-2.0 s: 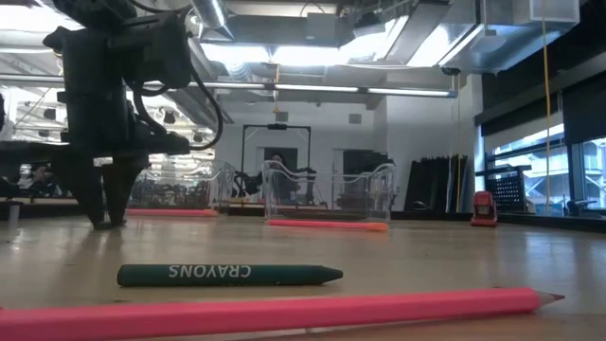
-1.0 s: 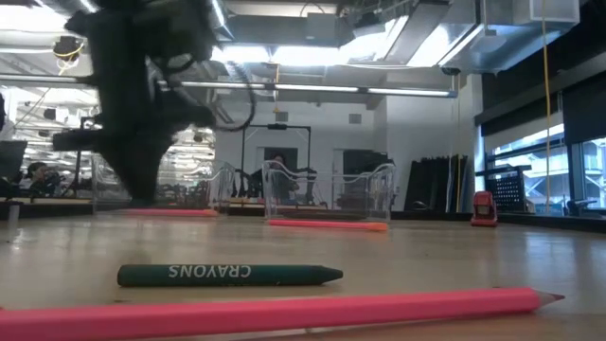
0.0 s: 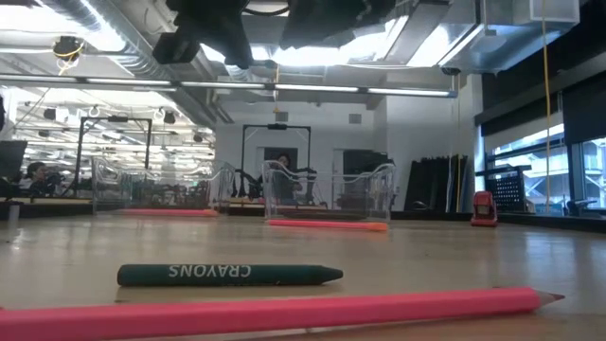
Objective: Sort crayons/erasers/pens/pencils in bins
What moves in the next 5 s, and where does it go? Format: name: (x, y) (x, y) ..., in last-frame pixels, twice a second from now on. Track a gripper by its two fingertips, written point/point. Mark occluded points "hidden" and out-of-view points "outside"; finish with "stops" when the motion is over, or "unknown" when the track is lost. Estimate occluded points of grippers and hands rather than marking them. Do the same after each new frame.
small dark crayon: (252, 63) (253, 62) (254, 62) (254, 61) (254, 61) (254, 61) (259, 60) (278, 52) hidden hidden hidden
robot's left gripper: (248, 63)/(248, 62) (247, 61)/(247, 61) (247, 61)/(248, 60) (248, 59)/(249, 58) (248, 60)/(249, 58) (247, 62)/(251, 57) (246, 61)/(253, 53) (229, 8)/outside outside outside outside
robot's right gripper: (293, 44)/(282, 46) (274, 52)/(264, 50) (272, 58)/(261, 55) (265, 70)/(258, 68) (264, 70)/(261, 69) (263, 69)/(261, 68) (265, 70)/(263, 69) (281, 64)/(279, 63) (373, 12)/(370, 15) outside outside

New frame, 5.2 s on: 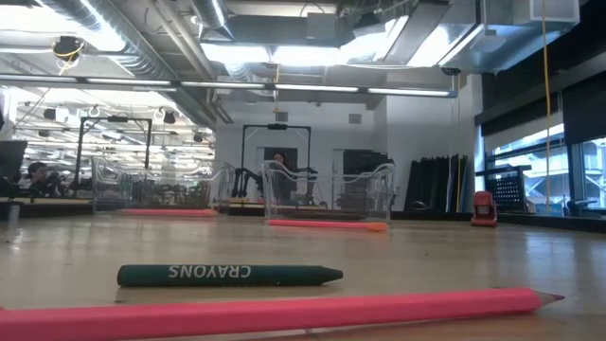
robot's left gripper: outside outside outside outside outside outside outside outside (178, 19)/(179, 8) (68, 28)/(71, 15) outside

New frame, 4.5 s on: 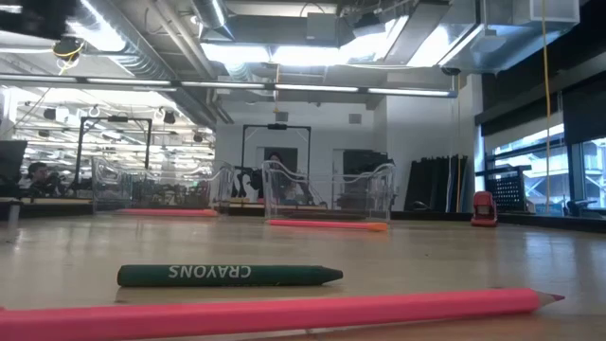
robot's left gripper: (68, 28)/(71, 15) outside outside outside outside outside outside outside outside outside outside

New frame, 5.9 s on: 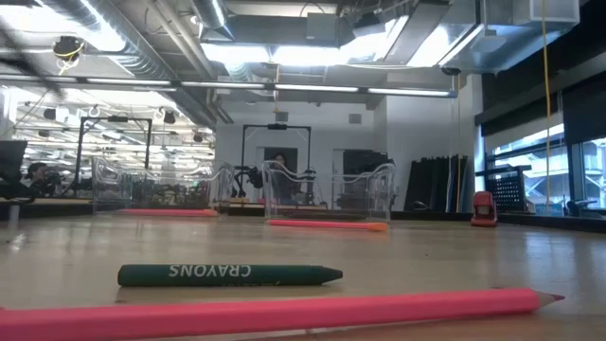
black pen: hidden hidden hidden (276, 92) (315, 94) (317, 135) (313, 172) (312, 203) (313, 211) stops
robot's left gripper: outside outside (186, 106)/(186, 104) (264, 102)/(264, 102) (307, 95)/(308, 95) (309, 155)/(310, 155) (298, 183)/(299, 183) (298, 187)/(300, 187) (298, 175)/(301, 174) (274, 103)/(276, 101) (239, 53)/(241, 49)
robot's right gripper: outside outside outside outside outside outside outside outside outside outside (398, 81)/(399, 89)

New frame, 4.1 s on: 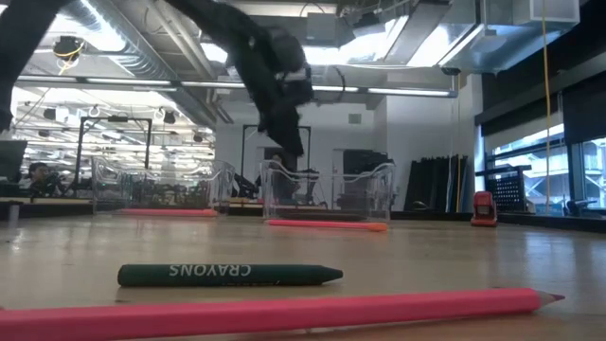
pink pencil with orange eraser cap: (328, 224) (328, 224) (328, 224) (328, 224) (328, 224) (328, 224) (325, 224) (323, 224) (319, 224) (291, 204) (262, 154)
robot's left gripper: (299, 158)/(302, 157) (267, 91)/(269, 88) (233, 47)/(235, 43) (229, 40)/(230, 35) (229, 40)/(230, 35) (229, 40)/(230, 35) (229, 40)/(230, 35) (229, 40)/(230, 35) (229, 40)/(230, 35) (216, 46)/(216, 42) (200, 50)/(198, 44)
robot's right gripper: outside (406, 8)/(406, 16) (394, 98)/(395, 107) (371, 194)/(374, 197) (367, 217)/(370, 217) (371, 231)/(373, 230) (370, 236)/(371, 235) (367, 236)/(368, 236) (363, 235)/(364, 235) (337, 215)/(338, 215) (302, 170)/(303, 170)

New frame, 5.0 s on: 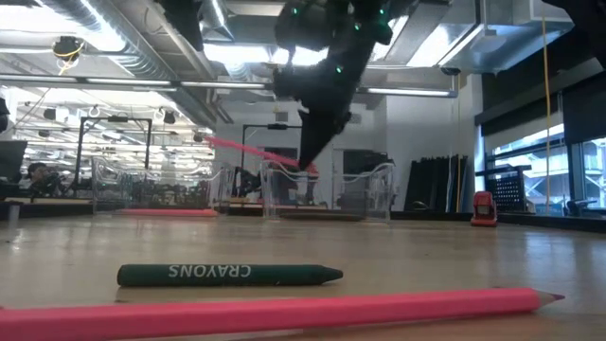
pink pencil with orange eraser cap: (262, 154) (248, 117) (236, 86) (235, 89) (236, 88) (236, 88) (222, 100) (196, 114) (182, 145) (180, 177) (170, 202)
robot's left gripper: (200, 50)/(198, 44) (206, 47)/(204, 42) (207, 48)/(203, 45) (198, 69)/(194, 67) (196, 77)/(192, 76) (193, 76)/(193, 76) (185, 81)/(185, 81) (159, 98)/(159, 98) (144, 123)/(144, 123) (151, 162)/(151, 162) (146, 167)/(148, 168)
robot's right gripper: (302, 170)/(303, 170) (277, 116)/(278, 117) (273, 105)/(274, 105) (273, 105)/(274, 106) (273, 105)/(274, 106) (273, 105)/(274, 106) (272, 102)/(277, 104) (271, 79)/(277, 82) (274, 83)/(280, 86) stops

